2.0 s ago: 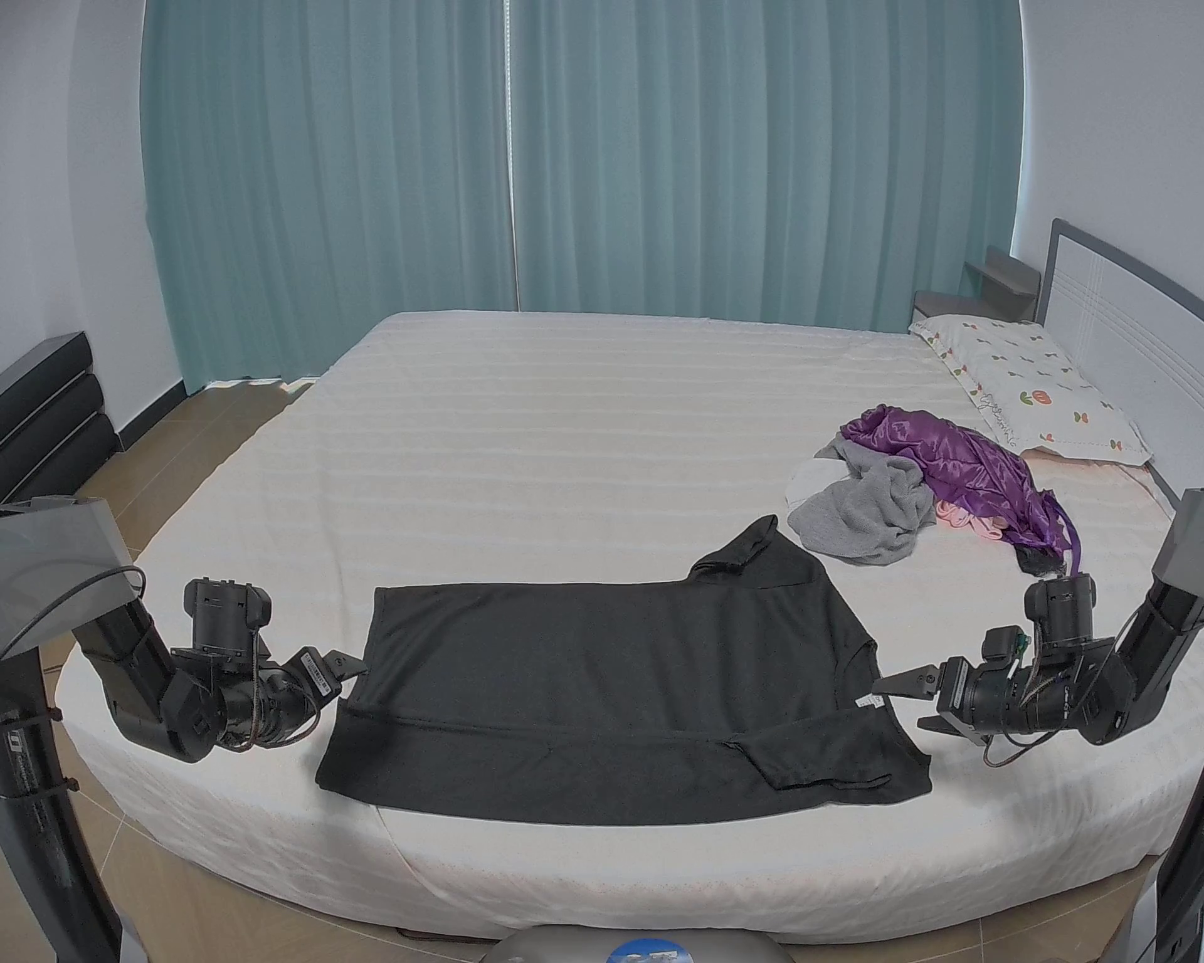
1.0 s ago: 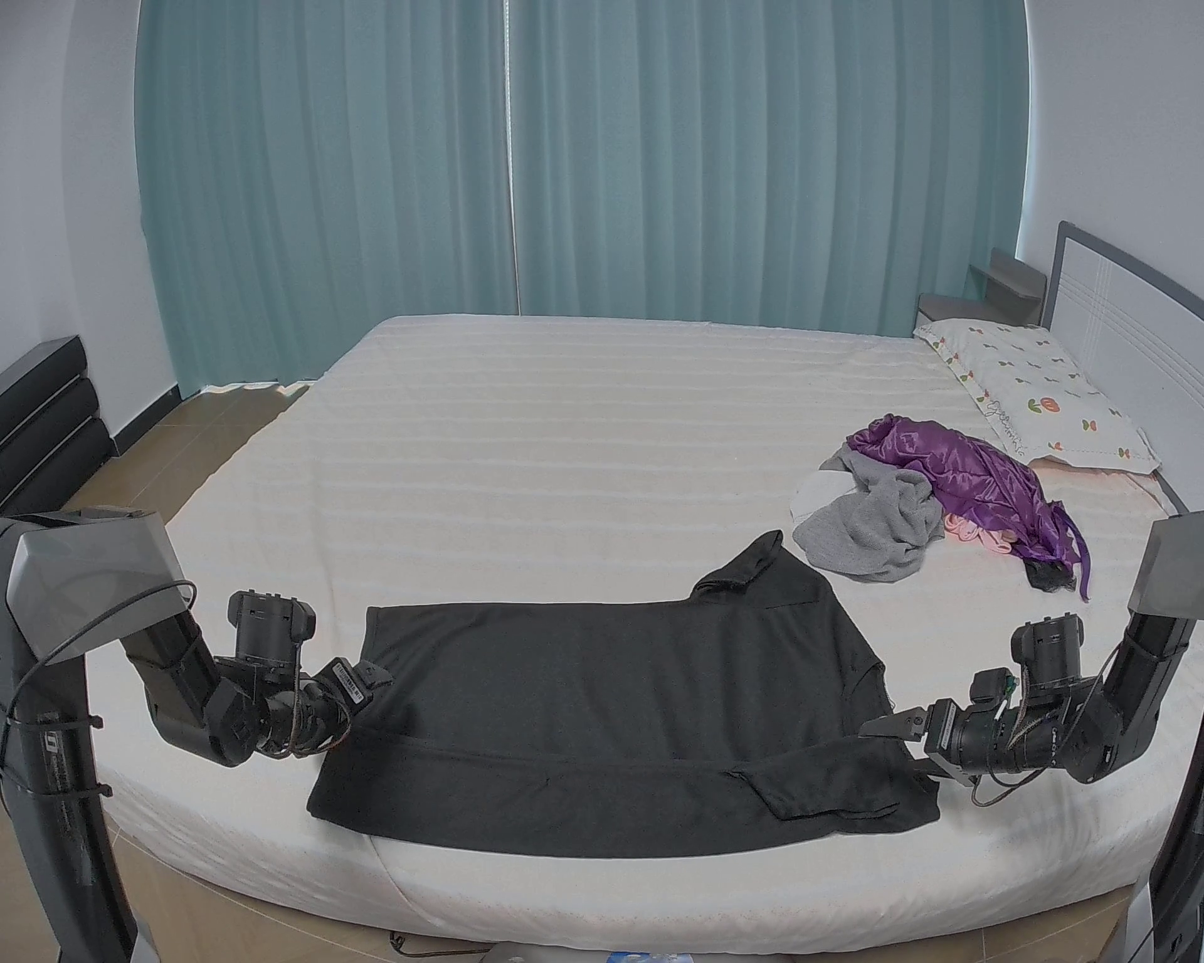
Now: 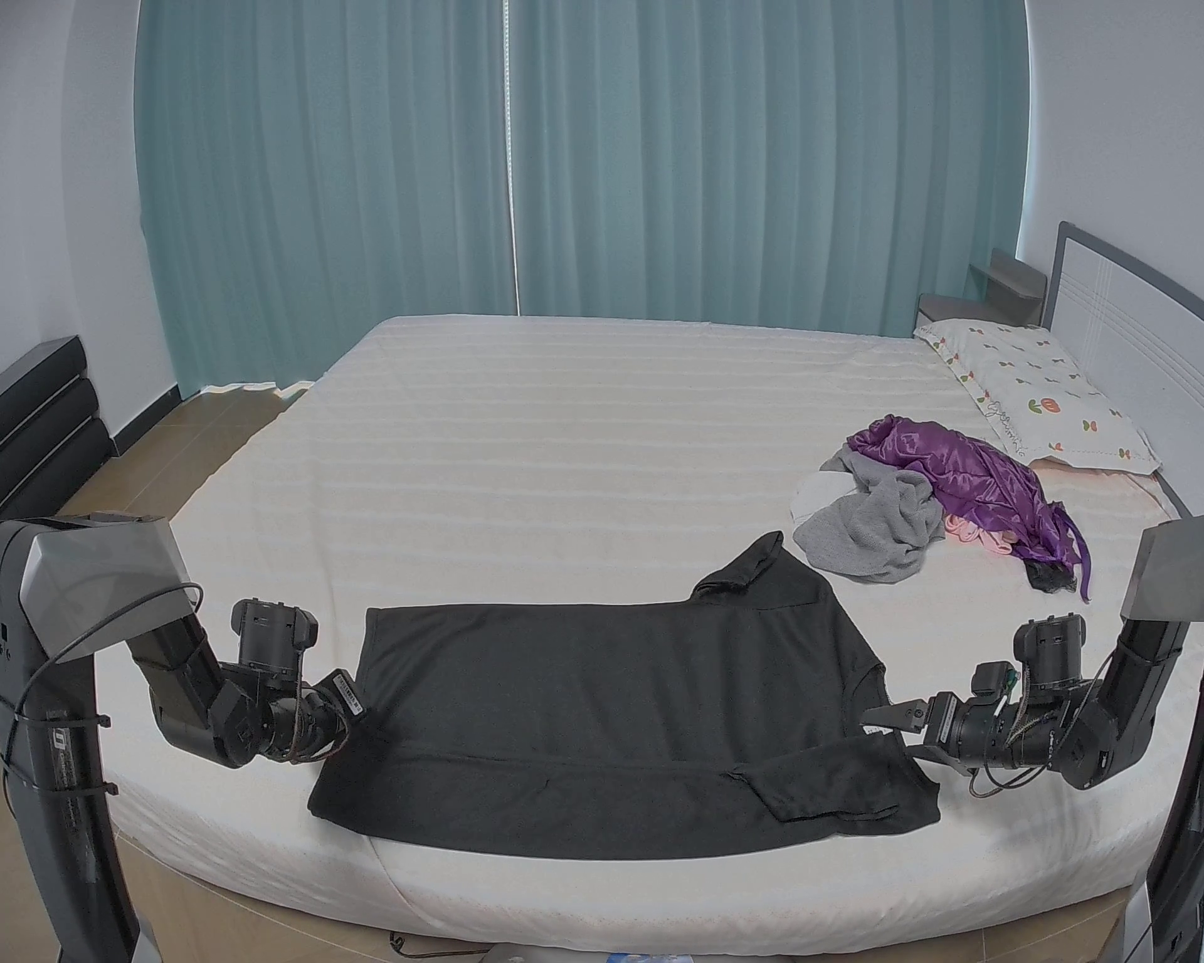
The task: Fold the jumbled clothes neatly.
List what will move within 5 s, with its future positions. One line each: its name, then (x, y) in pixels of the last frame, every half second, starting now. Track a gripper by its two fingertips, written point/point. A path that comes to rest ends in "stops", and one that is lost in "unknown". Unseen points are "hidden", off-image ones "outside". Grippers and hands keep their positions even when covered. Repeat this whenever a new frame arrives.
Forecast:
robot's left gripper: (339, 722)/(365, 702) (341, 718)/(345, 715) (340, 716)/(344, 714) (339, 716)/(343, 714) (338, 711)/(341, 709) (314, 731)/(366, 691) (297, 711)/(350, 659) (306, 613)/(352, 556) (352, 601)/(400, 558) (360, 623)/(408, 582) (376, 603)/(379, 601)
robot's right gripper: (866, 719)/(910, 750) (854, 707)/(899, 732) (853, 730)/(885, 739) (883, 741)/(886, 742) (897, 728)/(899, 729) (873, 726)/(910, 739) (879, 672)/(912, 717) (879, 657)/(909, 708) stops

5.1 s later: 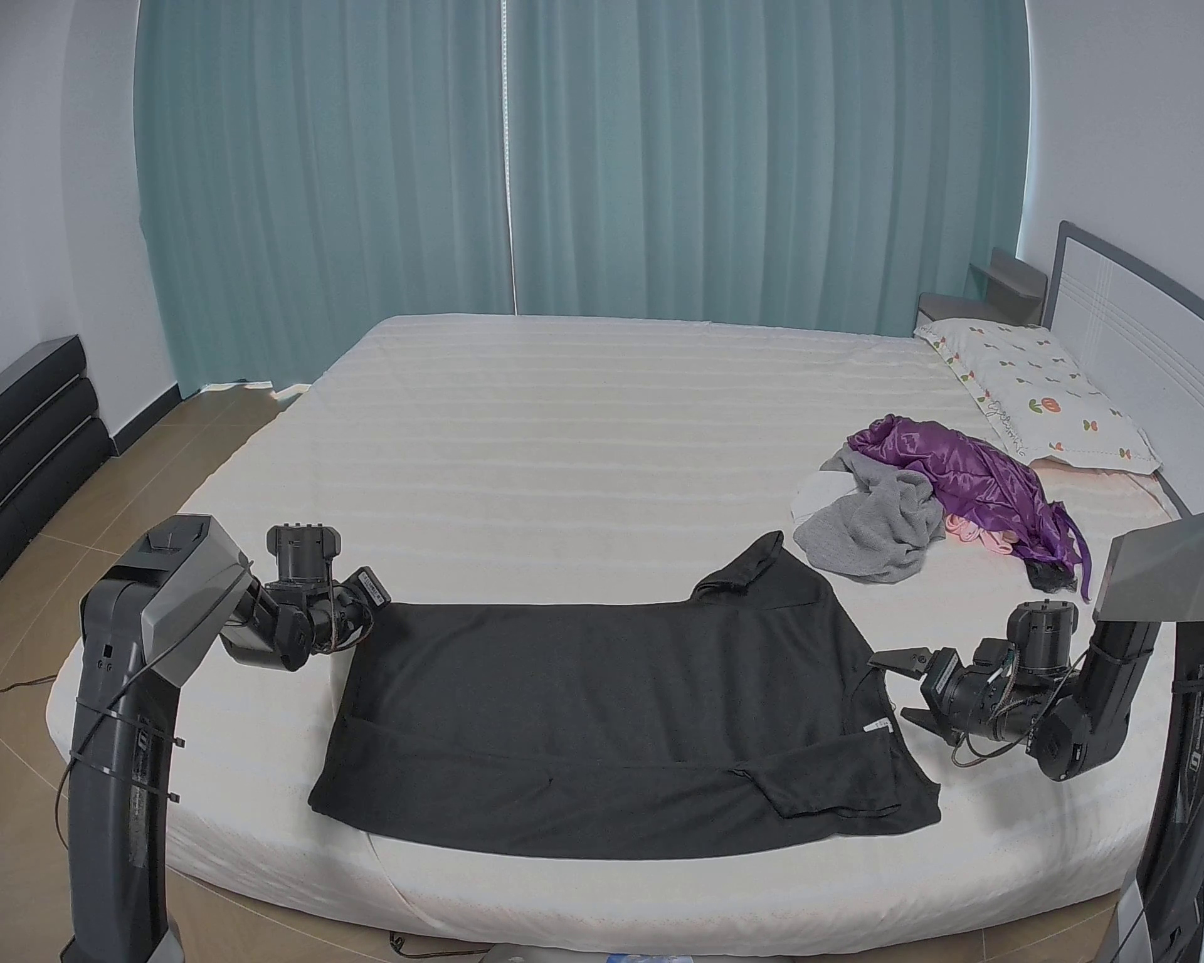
robot's left gripper: (372, 599)/(375, 597) (369, 598)/(372, 596) (366, 595)/(368, 593) (366, 595)/(368, 593) (368, 602)/(370, 600) (368, 604)/(371, 602) (368, 605)/(371, 603) (368, 605)/(371, 603) (361, 589)/(364, 586) (355, 582)/(357, 579) (351, 575)/(353, 573)
robot's right gripper: (875, 660)/(905, 711) (874, 662)/(904, 712) (874, 662)/(904, 712) (873, 654)/(904, 705) (834, 581)/(874, 629) (796, 547)/(845, 585) (796, 557)/(842, 591) (824, 575)/(826, 577) (837, 565)/(840, 567) (850, 551)/(852, 554) (861, 545)/(863, 548)

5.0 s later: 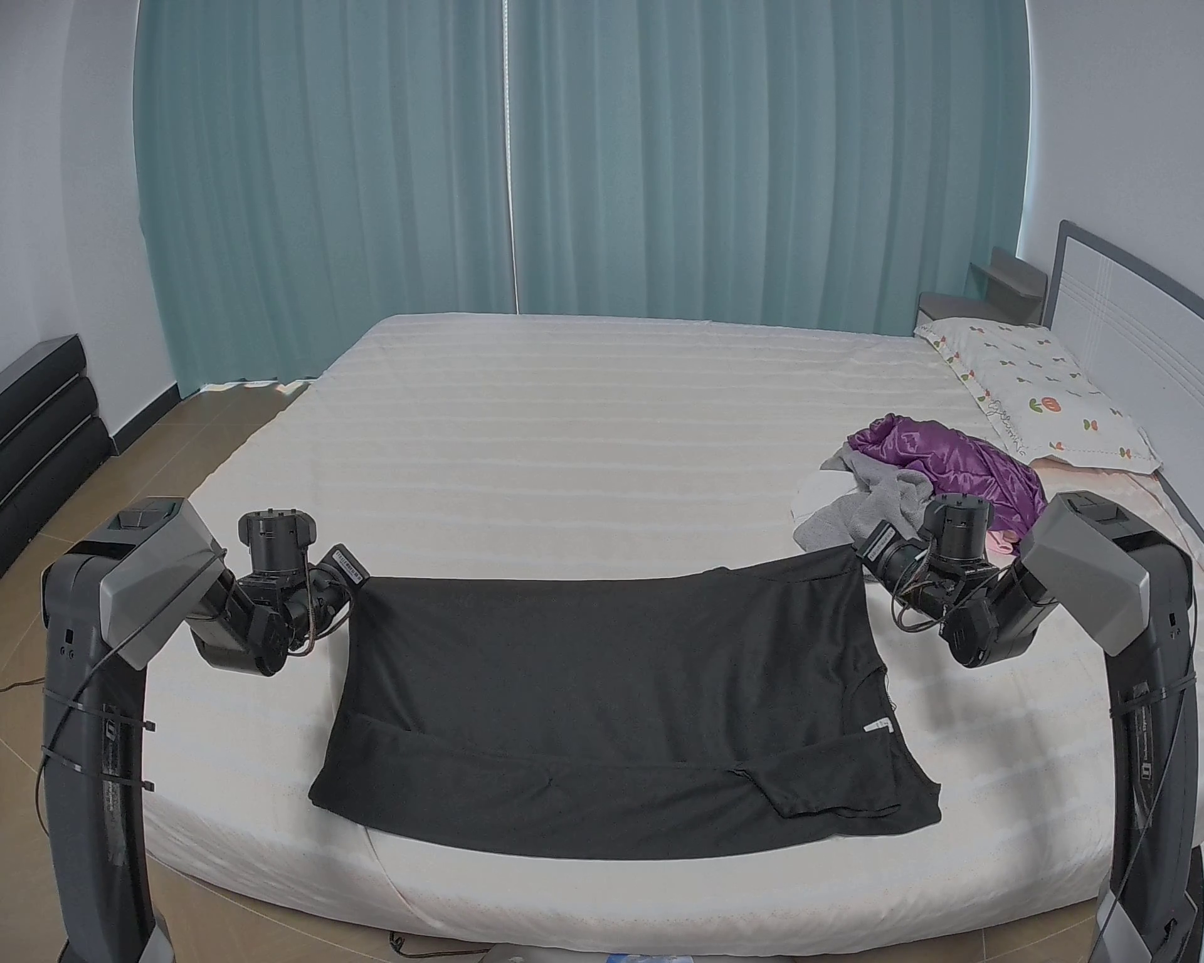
black T-shirt: (630, 707) (629, 716) (628, 725) (626, 734) (626, 745) stops
robot's left gripper: (351, 575)/(353, 573) (349, 579)/(351, 577) (344, 592)/(346, 589) (333, 606)/(336, 603) (325, 640)/(328, 637) (329, 688)/(332, 686) (306, 696)/(361, 656) (333, 656)/(387, 617) (344, 679)/(394, 648) (348, 655)/(351, 653) (338, 645)/(341, 643)
robot's right gripper: (861, 545)/(863, 548) (860, 563)/(862, 565) (869, 591)/(871, 593) (884, 613)/(886, 616) (899, 653)/(901, 655) (885, 708)/(888, 709) (865, 676)/(909, 703) (854, 637)/(891, 677) stops

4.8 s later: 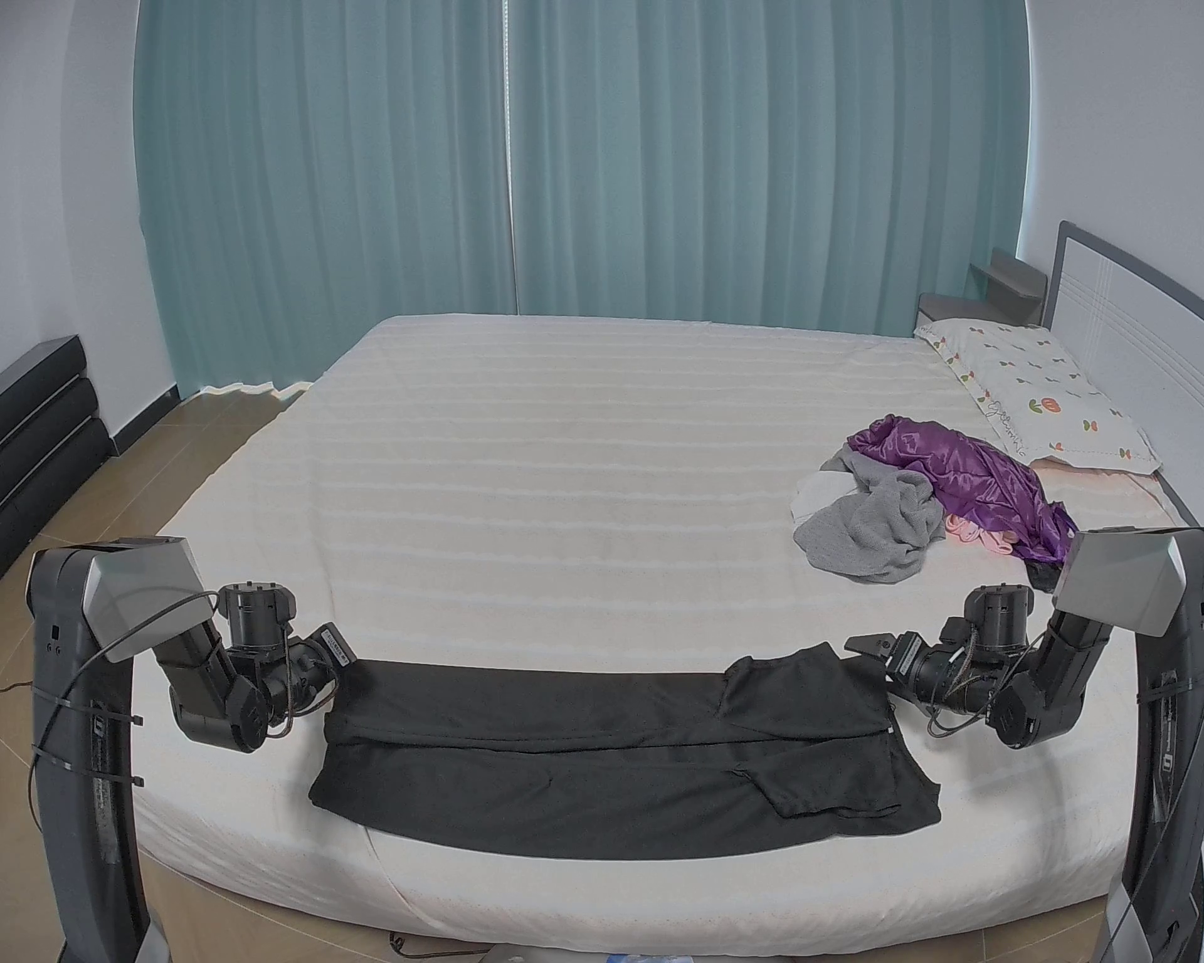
black T-shirt: (626, 754) (626, 754) (626, 753) (626, 752) (626, 752) (626, 752) (626, 727) (626, 706) stops
robot's left gripper: (339, 649)/(342, 647) (339, 644)/(342, 641) (340, 645)/(343, 643) (341, 638)/(344, 636) (332, 646)/(355, 628) (308, 679)/(354, 630) (303, 752)/(346, 692) (314, 757)/(365, 705) (328, 752)/(379, 713) (334, 754)/(338, 751) (332, 754)/(335, 751)
robot's right gripper: (850, 645)/(889, 685) (852, 634)/(894, 675) (868, 654)/(871, 657) (881, 634)/(884, 637) (872, 627)/(891, 649) (882, 619)/(915, 675) (905, 668)/(932, 727) (894, 703)/(921, 763) (881, 711)/(911, 769) (884, 722)/(917, 778) (869, 744)/(912, 794)

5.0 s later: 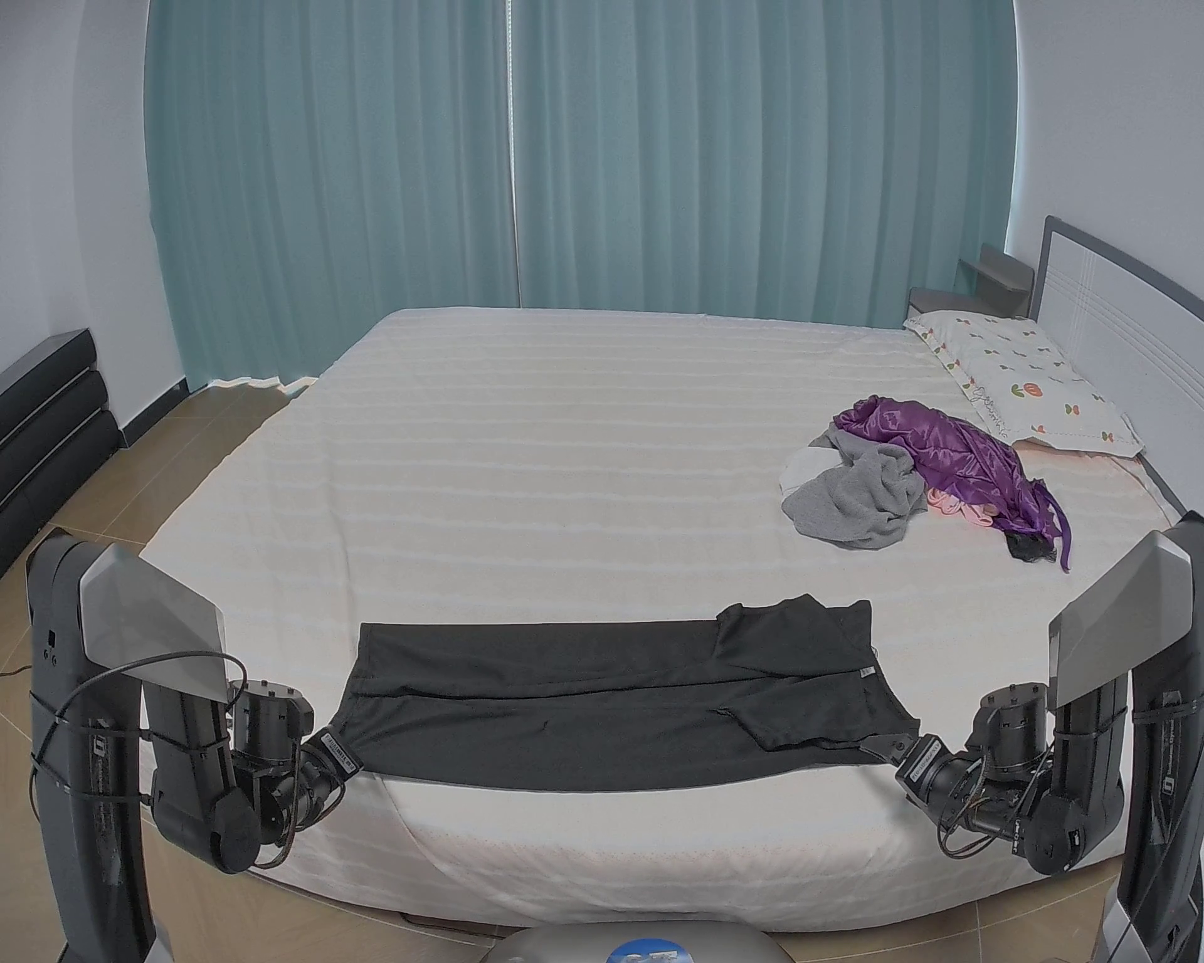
black T-shirt: (625, 700) (624, 700) (623, 700) (625, 702) (625, 714) (625, 726) (625, 727) (625, 736) (625, 754) stops
robot's left gripper: (332, 754)/(335, 751) (333, 752)/(336, 749) (332, 751)/(336, 748) (322, 743)/(325, 740) (314, 750)/(318, 747) (318, 769)/(327, 764) (286, 763)/(343, 722) (288, 742)/(335, 691) (315, 732)/(362, 684) (312, 739)/(358, 691) (313, 743)/(359, 695)
robot's right gripper: (869, 744)/(912, 794) (855, 722)/(903, 765) (885, 738)/(888, 740) (896, 749)/(899, 752) (906, 776)/(909, 779) (891, 785)/(915, 802) (911, 720)/(957, 765) (921, 691)/(960, 740) (897, 704)/(935, 751) (858, 724)/(901, 749) (853, 744)/(882, 753)

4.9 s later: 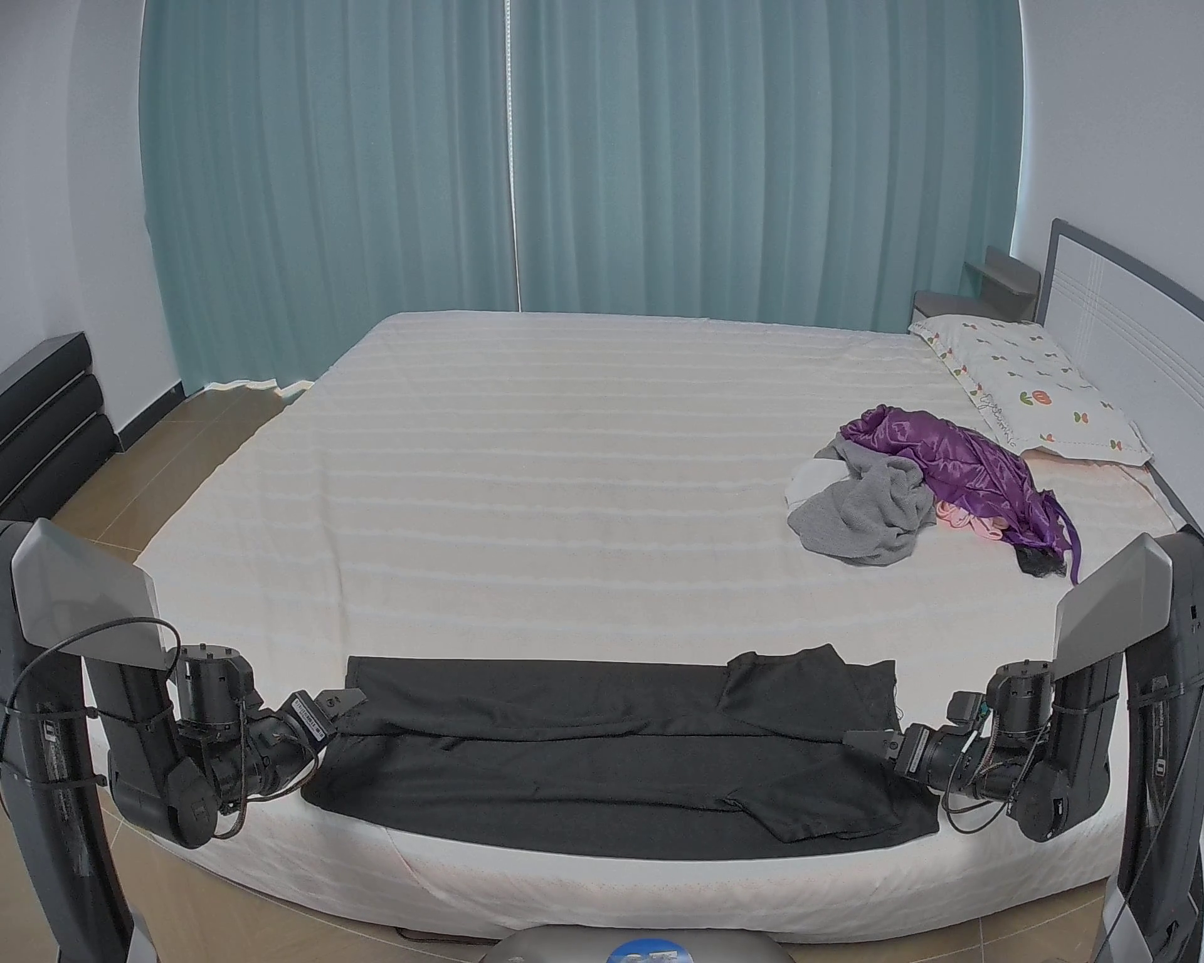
robot's left gripper: (312, 742)/(359, 694) (313, 744)/(360, 696) (313, 730)/(361, 684) (330, 733)/(383, 695) (334, 740)/(391, 710) (349, 730)/(353, 728) (337, 727)/(340, 725) (326, 734)/(357, 716) (308, 730)/(357, 686) (307, 718)/(355, 672) (308, 716)/(355, 670)
robot's right gripper: (848, 737)/(889, 754) (875, 743)/(877, 744) (886, 732)/(888, 733) (882, 740)/(884, 741) (881, 742)/(883, 743) (882, 741)/(884, 742) (884, 734)/(886, 735) (867, 727)/(901, 741) (869, 683)/(911, 712) (836, 704)/(883, 730) (853, 705)/(866, 713)

